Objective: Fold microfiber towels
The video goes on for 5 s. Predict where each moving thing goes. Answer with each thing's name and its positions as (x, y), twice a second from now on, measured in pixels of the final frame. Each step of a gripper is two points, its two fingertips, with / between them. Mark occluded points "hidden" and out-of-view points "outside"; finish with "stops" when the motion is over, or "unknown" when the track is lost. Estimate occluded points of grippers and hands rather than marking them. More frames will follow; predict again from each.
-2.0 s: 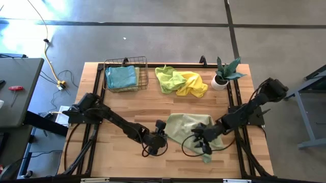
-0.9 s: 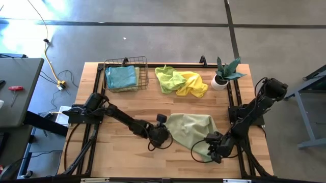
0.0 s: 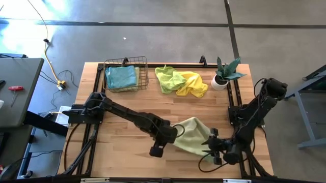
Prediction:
pale green microfiber towel: (193, 137) (193, 137) (192, 136) (191, 136) (189, 136) (187, 135) (181, 130) (176, 120) (175, 119) (174, 118) (172, 106)
robot's left gripper: (165, 144)/(165, 144) (166, 143)/(166, 143) (166, 140)/(166, 140) (164, 141)/(164, 141) (164, 140)/(164, 140) (161, 144)/(161, 144) (154, 130)/(154, 130) (150, 122)/(150, 122) (152, 123)/(152, 123) (153, 125)/(153, 125) (152, 100)/(152, 100)
robot's right gripper: (202, 151)/(202, 145) (204, 156)/(204, 150) (204, 158)/(204, 152) (209, 152)/(210, 147) (210, 151)/(211, 149) (209, 147)/(209, 147) (209, 119)/(209, 119) (201, 105)/(201, 105) (199, 105)/(199, 105) (198, 105)/(198, 105) (200, 88)/(200, 88)

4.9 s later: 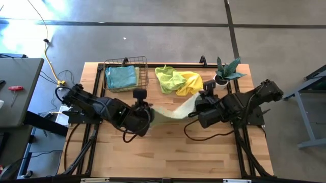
pale green microfiber towel: (172, 111) (172, 86) (174, 101) (171, 120) (170, 133) (169, 126) stops
robot's left gripper: (153, 105)/(153, 105) (148, 80)/(148, 80) (152, 108)/(152, 108) (150, 141)/(150, 141) (154, 160)/(154, 160) (145, 136)/(145, 136) (139, 128)/(139, 128) (140, 127)/(140, 127) (141, 123)/(142, 125) (140, 128)/(141, 131) (139, 125)/(140, 128)
robot's right gripper: (200, 92)/(200, 92) (201, 70)/(201, 70) (197, 96)/(197, 96) (202, 134)/(202, 134) (200, 144)/(200, 144) (191, 122)/(191, 122) (189, 113)/(189, 113) (189, 110)/(189, 107) (190, 112)/(190, 107) (190, 118)/(190, 114) (193, 122)/(192, 118)

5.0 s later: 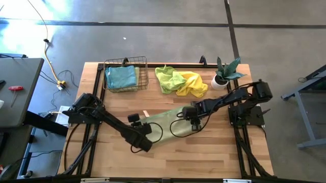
pale green microfiber towel: (169, 126) (173, 125) (173, 125) (173, 125) (172, 125) (172, 126) (173, 127) (173, 127) (174, 127) (175, 128) (177, 127)
robot's left gripper: (139, 125)/(140, 128) (149, 127)/(149, 130) (151, 134)/(151, 136) (147, 136)/(147, 138) (152, 136)/(153, 138) (147, 132)/(147, 135) (146, 135)/(146, 136) (147, 137)/(147, 138) (149, 137)/(149, 138) stops
robot's right gripper: (193, 122)/(192, 118) (194, 120)/(195, 115) (198, 123)/(198, 118) (200, 123)/(201, 119) (201, 119)/(202, 115) (206, 115)/(208, 111) (201, 116)/(203, 112) (200, 119)/(203, 116) (197, 119)/(200, 118) (198, 120)/(198, 120) (203, 114)/(203, 114)

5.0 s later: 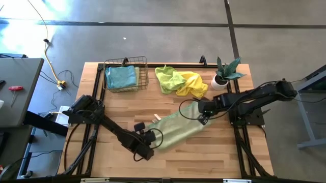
pale green microfiber towel: (177, 127) (173, 130) (170, 131) (168, 132) stops
robot's left gripper: (151, 137)/(151, 137) (141, 143)/(141, 144) (138, 147)/(138, 147) (137, 148)/(137, 148) (137, 148)/(137, 149) (138, 147)/(139, 148) (141, 146)/(141, 147) (143, 143)/(144, 143) (145, 142)/(145, 142) (147, 140)/(148, 141) (150, 140)/(152, 141)
robot's right gripper: (203, 114)/(203, 114) (188, 123)/(188, 123) (173, 128)/(173, 128) (167, 135)/(167, 135) (162, 137)/(163, 135) (163, 141)/(164, 137) (176, 124)/(178, 119) (168, 136)/(169, 131) (170, 139)/(170, 133) (180, 129)/(179, 123) (189, 115)/(189, 109)

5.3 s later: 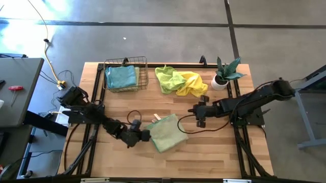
pale green microfiber towel: (166, 133) (166, 133) (166, 133) (166, 133) (166, 133) (167, 132) (168, 132) (170, 131) (169, 127) (164, 108) (158, 80)
robot's left gripper: (149, 136)/(151, 137) (152, 137)/(154, 137) (151, 137)/(154, 137) (150, 137)/(154, 137) (152, 138)/(156, 137) (156, 135)/(161, 133) (158, 130)/(163, 128) (161, 131)/(161, 131) (167, 127)/(167, 127) (164, 106)/(164, 107) (158, 75)/(158, 75)
robot's right gripper: (193, 114)/(194, 108) (189, 119)/(189, 113) (192, 124)/(192, 118) stops

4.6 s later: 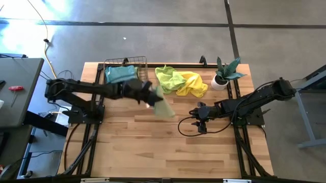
pale green microfiber towel: (162, 103) (156, 74) (154, 65) (144, 68) (134, 71) (126, 74) stops
robot's left gripper: (163, 100)/(163, 100) (157, 72)/(157, 72) (152, 59)/(152, 59) (127, 65)/(127, 65) (121, 67)/(121, 67) (115, 72)/(115, 72) (113, 70)/(114, 70) (115, 69)/(118, 71) (121, 70)/(124, 72) (152, 81)/(155, 84) (172, 96)/(173, 100)

